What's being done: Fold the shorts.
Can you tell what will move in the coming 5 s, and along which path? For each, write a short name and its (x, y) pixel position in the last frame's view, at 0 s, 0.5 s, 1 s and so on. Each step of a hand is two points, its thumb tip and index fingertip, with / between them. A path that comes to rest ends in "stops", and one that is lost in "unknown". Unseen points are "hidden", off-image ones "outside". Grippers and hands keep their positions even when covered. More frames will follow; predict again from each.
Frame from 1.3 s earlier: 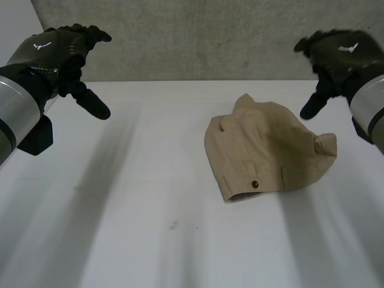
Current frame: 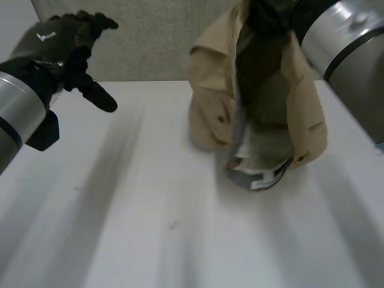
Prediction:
khaki shorts: (259, 99) (268, 128) (278, 157) (287, 186) (282, 178) (261, 159) (203, 192) (178, 159) (176, 157) (177, 157) (181, 153)
left robot hand: (113, 108)/(116, 26) (139, 127)/(146, 55) (165, 146)/(176, 83) (191, 166)/(205, 112) (198, 165)/(213, 124) (180, 138)/(195, 105) (131, 127)/(141, 101) (120, 96)/(121, 71) (115, 173)/(124, 126) (122, 207)/(130, 176) (115, 194)/(121, 180)
right robot hand: (258, 30)/(251, 15) (281, 75)/(270, 48) (303, 121)/(290, 81) (326, 166)/(310, 114) (323, 180)/(305, 137) (328, 152)/(313, 119) (281, 137)/(270, 115) (252, 128)/(244, 109) (251, 143)/(242, 121) (253, 154)/(243, 133) (259, 154)/(248, 131)

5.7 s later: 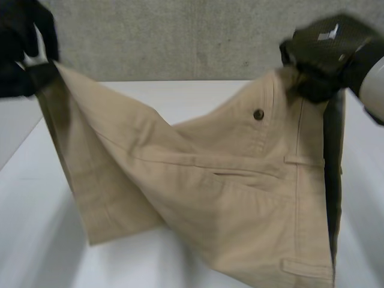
khaki shorts: (210, 177) (223, 216) (222, 214) (217, 200) (215, 166) (218, 154) (219, 150) (219, 150) (209, 163) (192, 185) (192, 182)
left robot hand: (53, 70)/(55, 59) (128, 175)/(130, 167) (124, 173)/(126, 165) (114, 151)/(116, 142) (112, 112)/(116, 103) (129, 97)/(131, 51) (161, 166)/(170, 112) (180, 204)/(192, 165) (160, 176)/(168, 153) (124, 142)/(128, 133) (137, 155)/(146, 113)
right robot hand: (301, 90)/(287, 65) (292, 167)/(275, 122) (278, 204)/(264, 174) (285, 163)/(276, 146) (299, 105)/(289, 89) (293, 115)/(279, 79) (306, 155)/(289, 120) (310, 176)/(296, 153) (308, 174)/(298, 157) (311, 174)/(305, 161) (274, 169)/(271, 155)

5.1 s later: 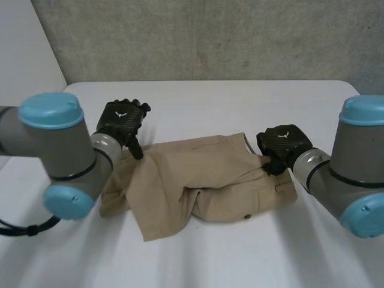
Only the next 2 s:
khaki shorts: (192, 182) (192, 182) (192, 182) (191, 178) (189, 161)
left robot hand: (140, 157)/(149, 109) (149, 233)/(159, 185) (152, 237)/(161, 203) (144, 214)/(151, 193) (119, 130)/(124, 115)
right robot hand: (267, 169)/(264, 154) (267, 167)/(265, 152) (268, 168)/(266, 154) (274, 160)/(271, 146) (298, 130)/(292, 115)

